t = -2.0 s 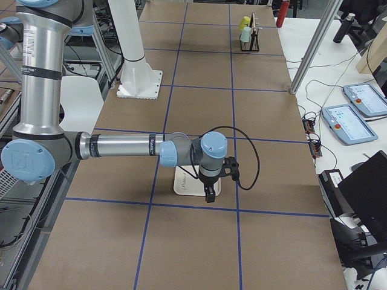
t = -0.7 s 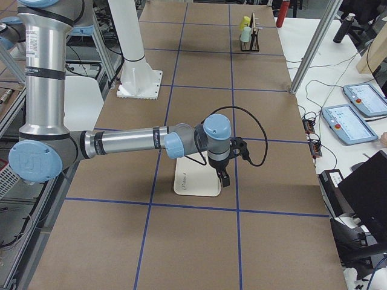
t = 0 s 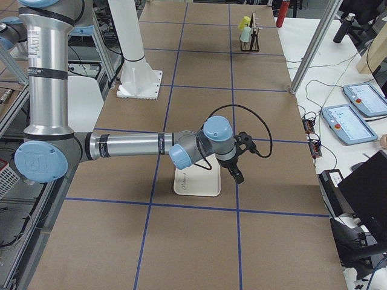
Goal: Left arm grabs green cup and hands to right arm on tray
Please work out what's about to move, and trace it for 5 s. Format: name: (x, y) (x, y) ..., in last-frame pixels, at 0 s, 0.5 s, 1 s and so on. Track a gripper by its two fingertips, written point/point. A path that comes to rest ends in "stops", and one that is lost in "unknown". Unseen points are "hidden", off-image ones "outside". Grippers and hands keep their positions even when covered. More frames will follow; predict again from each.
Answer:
pale green cup: (246, 34) (246, 34) (246, 34) (246, 34) (246, 34) (246, 34) (246, 34) (246, 33) (246, 26) (244, 24) (242, 22)
robot's left gripper: outside (247, 2)/(242, 7) (246, 15)/(242, 19) (246, 24)/(243, 29) (248, 27)/(245, 33) (249, 29)/(247, 35) (249, 31)/(246, 36) (249, 31)/(246, 35) (249, 24)/(246, 28) (246, 11)/(244, 15) (244, 14)/(243, 17)
robot's right gripper: (227, 164)/(238, 180) (229, 169)/(241, 186) (229, 170)/(240, 187) (229, 170)/(240, 187) (230, 169)/(240, 186) (230, 169)/(240, 186) (230, 169)/(240, 186) (230, 169)/(240, 186) (229, 169)/(240, 186) (230, 168)/(240, 185) (232, 157)/(241, 174)

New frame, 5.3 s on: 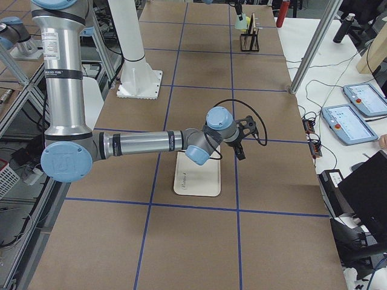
pale green cup: (241, 22) (239, 29) (232, 27) (226, 24) (218, 22) (211, 20) (208, 19) stops
robot's left gripper: (242, 19)/(242, 21) (240, 27)/(240, 28) (237, 28)/(238, 24) (228, 25)/(228, 18) (218, 24)/(218, 14) (213, 23)/(212, 13) (208, 22)/(207, 12) (208, 23)/(208, 13) (207, 23)/(207, 13) (206, 23)/(206, 13) (205, 25)/(204, 15)
robot's right gripper: (236, 139)/(243, 157) (236, 110)/(240, 127) (237, 84)/(241, 102) (227, 59)/(231, 76) (214, 31)/(220, 47) (210, 14)/(215, 31) (206, 13)/(209, 29) (200, 11)/(204, 26) (201, 10)/(204, 24) stops

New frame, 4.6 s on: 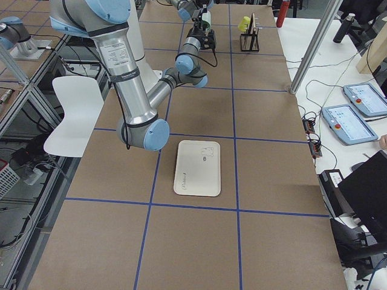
pale green cup: (205, 19) (205, 20) (204, 20) (205, 21) (207, 23) (209, 26) (218, 38) (233, 57) (236, 72) (237, 87) (236, 101)
robot's left gripper: (206, 24)/(206, 14) (205, 25)/(204, 15) (204, 24)/(204, 14) (204, 23)/(204, 13) (205, 24)/(205, 11) (213, 22)/(212, 8) (219, 23)/(217, 11) (223, 31)/(223, 22) (227, 38)/(226, 37) (230, 35)/(229, 40) (229, 19)/(226, 26)
robot's right gripper: (203, 10)/(206, 24) (203, 10)/(206, 23) (204, 12)/(206, 22) (204, 13)/(206, 21) (205, 17)/(206, 19) (207, 19)/(207, 21) (218, 31)/(218, 32) (234, 50)/(234, 52) (245, 67)/(245, 68) (244, 79)/(244, 80) (237, 95)/(237, 96)

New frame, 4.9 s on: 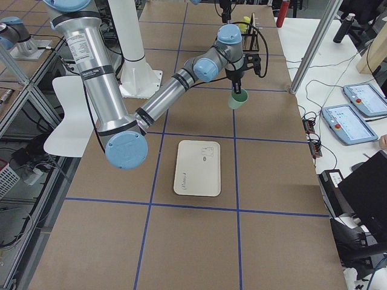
pale green cup: (238, 99) (228, 114) (218, 129) (211, 139) (206, 147) (202, 154) (202, 157) (203, 158) (203, 158) (203, 158) hidden
robot's left gripper: (230, 22)/(227, 29) (227, 5)/(223, 13) outside/(221, 3) outside outside outside outside outside outside stops
robot's right gripper: (238, 92)/(238, 93) (227, 110)/(227, 111) (218, 124)/(218, 125) (209, 132)/(210, 132) (201, 137)/(201, 138) (203, 149)/(203, 149) (204, 148)/(205, 155) (210, 140)/(211, 155) (220, 144)/(224, 160) (218, 162)/(224, 180) (200, 188)/(206, 208)

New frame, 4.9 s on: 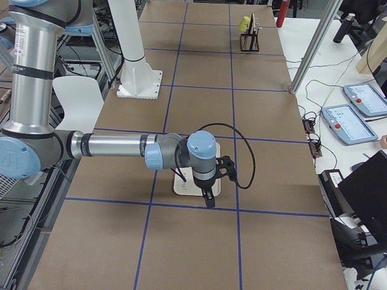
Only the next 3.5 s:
robot's right gripper: (203, 184)/(209, 205) (194, 196)/(199, 217) stops

